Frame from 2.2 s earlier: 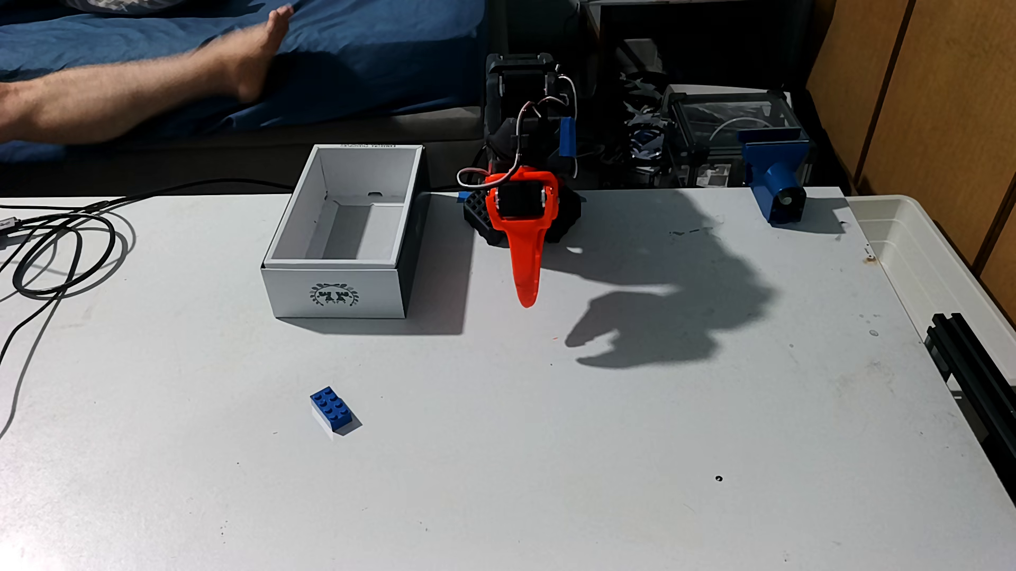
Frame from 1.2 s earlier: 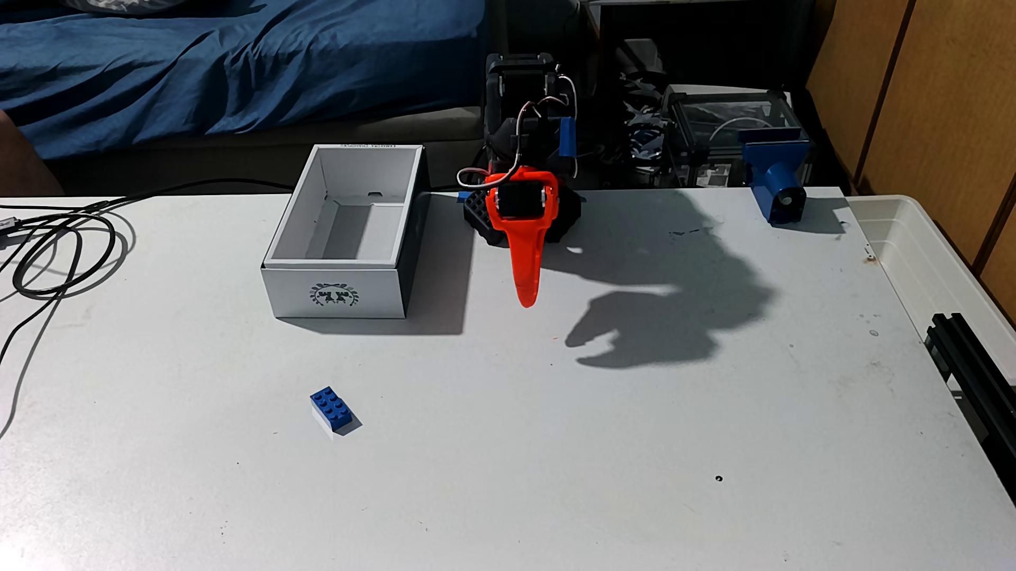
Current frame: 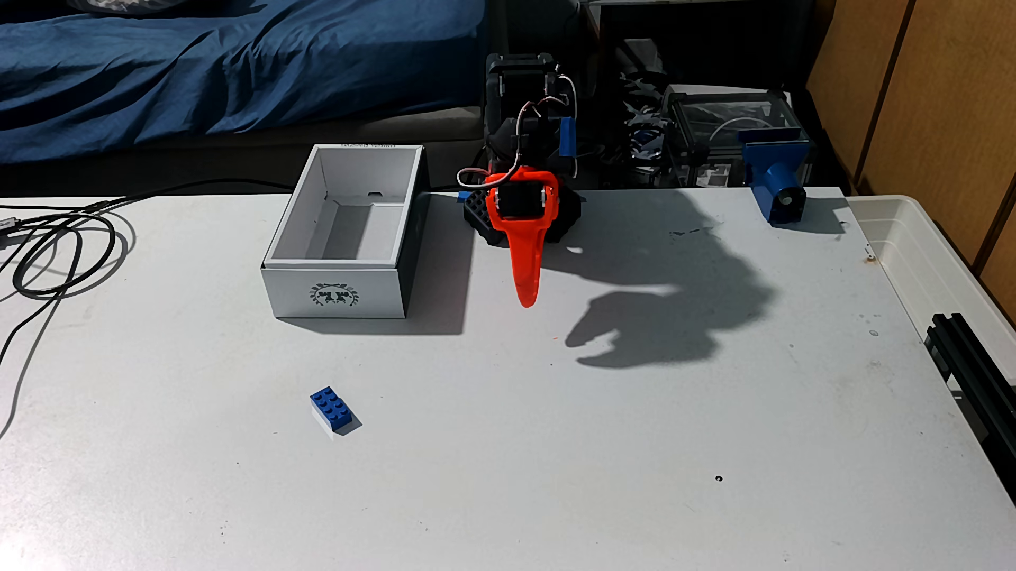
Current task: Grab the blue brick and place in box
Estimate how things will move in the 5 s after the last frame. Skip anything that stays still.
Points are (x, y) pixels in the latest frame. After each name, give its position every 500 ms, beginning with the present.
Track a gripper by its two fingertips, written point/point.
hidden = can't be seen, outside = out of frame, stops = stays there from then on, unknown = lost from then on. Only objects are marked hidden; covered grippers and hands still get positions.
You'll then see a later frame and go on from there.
gripper: (530, 308)/(528, 308) (530, 308)/(528, 308) (530, 308)/(528, 308) (530, 308)/(528, 308) (531, 306)/(530, 304) (426, 243)/(423, 236) (359, 191)/(353, 185) (319, 220)/(310, 218) (343, 280)/(333, 283) (349, 348)/(339, 353) (306, 348)/(295, 352)

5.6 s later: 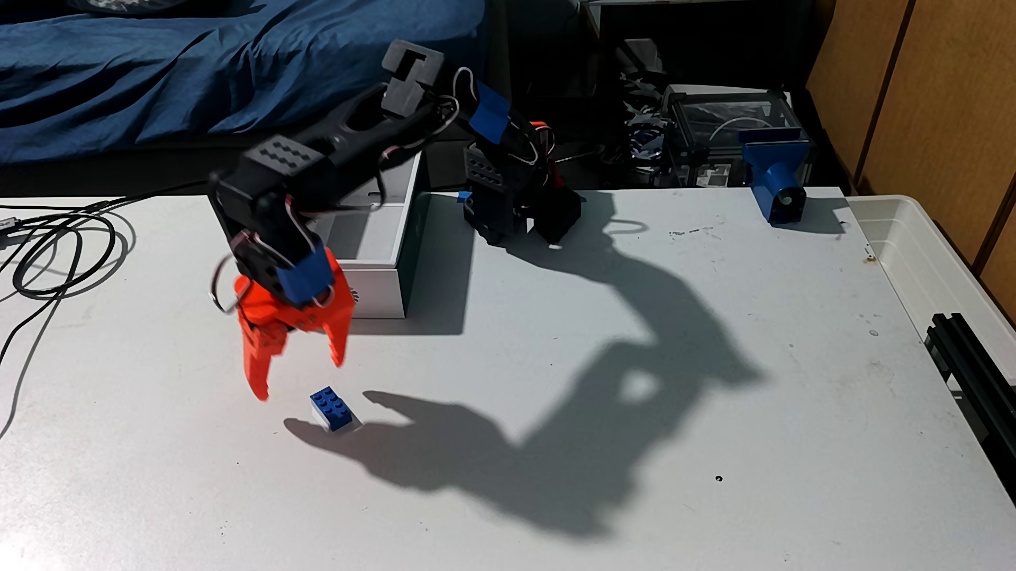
blue brick: (330, 409) (330, 409) (330, 409) (330, 409) (330, 409) (330, 409) (330, 409) (331, 409) (333, 408) (333, 408) (270, 295)
gripper: (335, 370)/(288, 393) (354, 388)/(300, 415) (349, 393)/(295, 421) (342, 395)/(289, 424) (343, 398)/(292, 428) (343, 399)/(292, 428) (339, 401)/(303, 422) (336, 399)/(312, 412) (335, 399)/(324, 405) (335, 398)/(326, 404) (281, 301)/(270, 304)

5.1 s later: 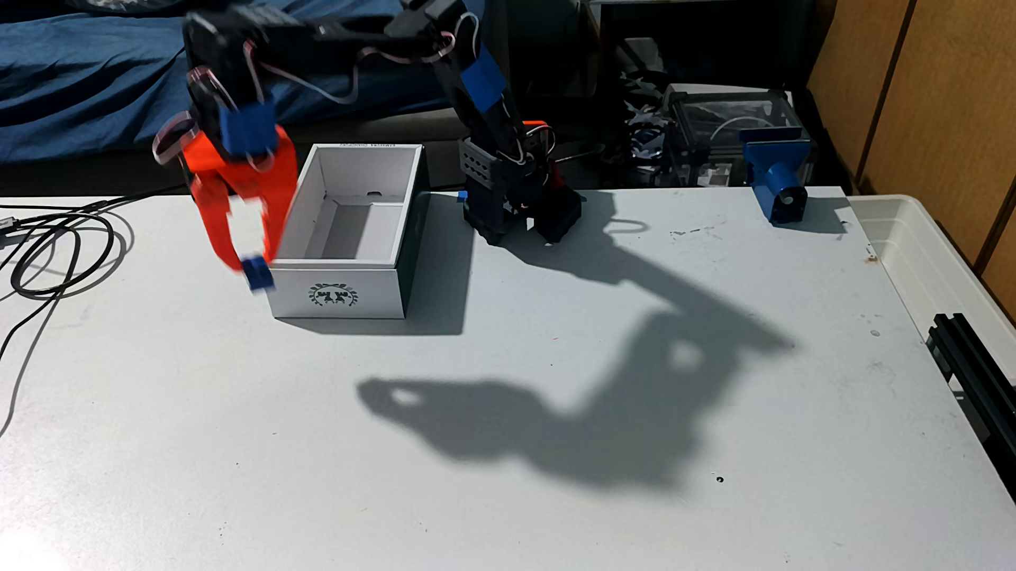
blue brick: (257, 273) (265, 193) (322, 192) (338, 207) (371, 230) stops
gripper: (266, 271)/(255, 273) (269, 183)/(259, 184) (334, 188)/(325, 190) (333, 193)/(320, 194) (322, 188)/(304, 187) (332, 234)/(311, 231) (427, 280)/(407, 285) (473, 301)/(463, 313) (488, 311)/(481, 316) (554, 287)/(553, 283) (551, 302)/(552, 300)

